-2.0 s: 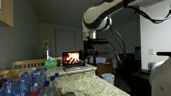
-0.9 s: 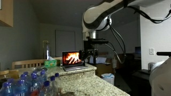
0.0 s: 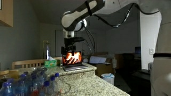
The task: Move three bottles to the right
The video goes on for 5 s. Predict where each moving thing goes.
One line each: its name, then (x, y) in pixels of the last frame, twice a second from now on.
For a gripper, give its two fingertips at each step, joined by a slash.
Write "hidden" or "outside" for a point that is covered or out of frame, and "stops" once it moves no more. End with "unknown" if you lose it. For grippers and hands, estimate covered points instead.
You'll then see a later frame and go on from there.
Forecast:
Fiji water bottle with blue cap: (57, 85) (57, 85) (57, 85) (57, 85) (56, 85) (55, 86) (53, 86) (55, 85) (56, 85) stops
gripper: (73, 56)/(66, 59) (62, 63)/(56, 66) (59, 70)/(57, 73) (59, 75)/(59, 76) (58, 77)/(58, 77) (56, 77)/(56, 77) (52, 76)/(49, 78) (51, 73)/(45, 75) (53, 72)/(46, 75) (58, 71)/(51, 73) (60, 73)/(53, 76)

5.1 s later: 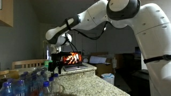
Fiji water bottle with blue cap: (52, 89) (54, 88) (55, 87) (52, 88) (51, 89) (51, 89) (51, 89) (49, 89) (47, 89) stops
gripper: (60, 74)/(53, 76) (59, 75)/(55, 77) (57, 76)/(57, 76) (55, 74)/(55, 75) (56, 71)/(53, 72) (57, 72)/(50, 75) (56, 76)/(50, 79) (53, 80)/(51, 81) (51, 81)/(51, 81) (51, 78)/(49, 79) (54, 70)/(48, 73)

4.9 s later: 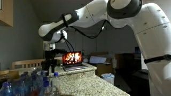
Fiji water bottle with blue cap: (56, 85) (56, 85) (56, 85) (56, 85) (56, 82) (57, 78) (58, 74) (66, 72) (73, 69) (82, 66) (89, 66)
gripper: (53, 73)/(48, 75) (57, 66)/(50, 70) (58, 69)/(51, 72) (59, 72)/(53, 75) (58, 75)/(55, 77) (57, 74)/(55, 76) (61, 64)/(58, 65) (72, 61)/(68, 61) (74, 60)/(70, 61) (82, 58)/(79, 59) (91, 59)/(88, 60)

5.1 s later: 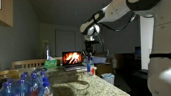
Fiji water bottle with blue cap: (91, 67) (91, 67) (92, 68) (91, 69) (91, 71) (91, 72) (91, 73) stops
gripper: (92, 60)/(89, 60) (92, 61)/(89, 61) (93, 61)/(90, 61) (94, 63)/(91, 63) (93, 65)/(90, 64) (93, 65)/(90, 65) (94, 65)/(90, 65) (96, 64)/(89, 64) (95, 59)/(88, 60) (82, 57)/(73, 58) (78, 58)/(69, 59)

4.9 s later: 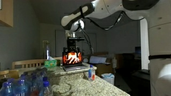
Fiji water bottle with blue cap: (46, 89) (46, 89) (46, 89) (46, 89) (46, 89) (46, 89) (46, 89) (46, 88) (48, 84) (58, 74) (68, 70)
gripper: (77, 58)/(68, 59) (76, 58)/(67, 60) (64, 62)/(55, 65) (56, 68)/(45, 72) (52, 73)/(39, 77) (49, 80)/(38, 84) (48, 82)/(42, 84) (48, 82)/(42, 84) (49, 77)/(44, 79) (60, 66)/(56, 68) (70, 63)/(66, 65)

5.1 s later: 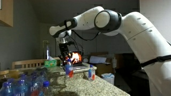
Fiji water bottle with blue cap: (69, 69) (76, 68) (81, 69) (85, 71) (85, 72) (86, 73) (87, 73) stops
gripper: (71, 63)/(67, 64) (77, 62)/(74, 63) (82, 63)/(79, 64) (85, 65)/(82, 66) (86, 66)/(84, 67) (86, 67)/(83, 69) (88, 68)/(85, 69) stops

